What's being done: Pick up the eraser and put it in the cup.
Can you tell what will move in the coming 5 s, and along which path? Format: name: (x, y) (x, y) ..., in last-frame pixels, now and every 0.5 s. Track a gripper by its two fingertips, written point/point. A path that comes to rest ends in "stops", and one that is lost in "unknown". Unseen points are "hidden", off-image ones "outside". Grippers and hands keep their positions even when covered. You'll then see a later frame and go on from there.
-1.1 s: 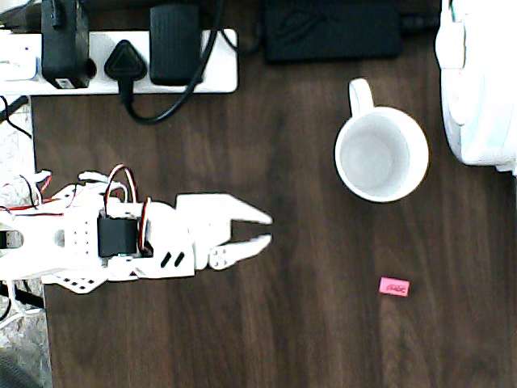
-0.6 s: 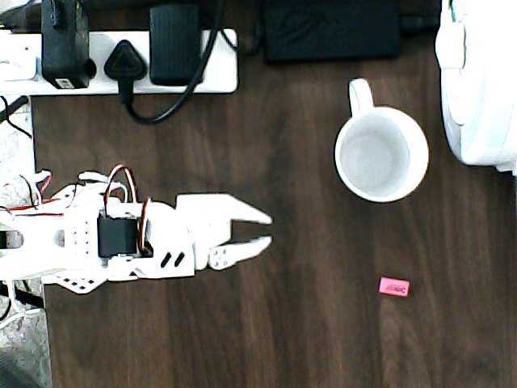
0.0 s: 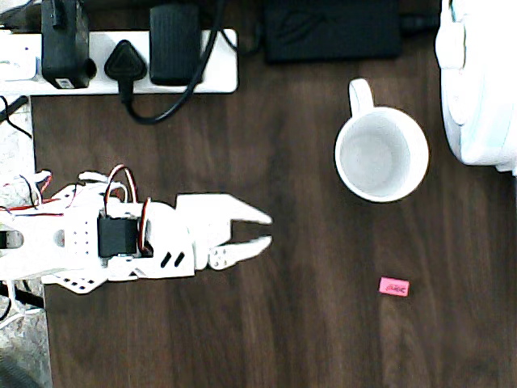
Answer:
pink eraser: (394, 286) (394, 286) (394, 286) (394, 286) (394, 286) (394, 286) (394, 286) (395, 260) (390, 207) (376, 167) (372, 167)
white robot gripper: (271, 221)/(271, 238) (271, 221)/(271, 238) (271, 223)/(270, 233) (323, 246)/(320, 263) (375, 269)/(370, 293) (388, 275)/(383, 298) (392, 276)/(388, 296) (395, 250)/(392, 270) (392, 197)/(390, 218) (382, 153)/(383, 178) (382, 144)/(384, 175)

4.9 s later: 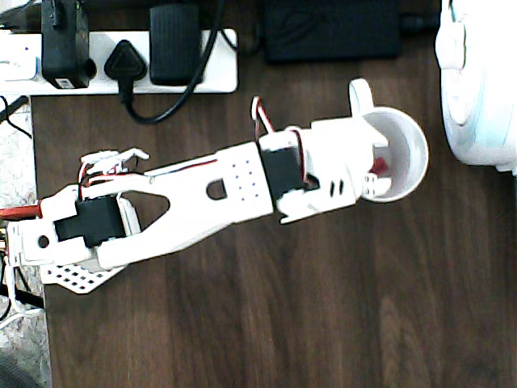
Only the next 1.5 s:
white robot gripper: (388, 143)/(390, 180) (347, 162)/(346, 174) (279, 222)/(277, 231) (277, 215)/(275, 224)

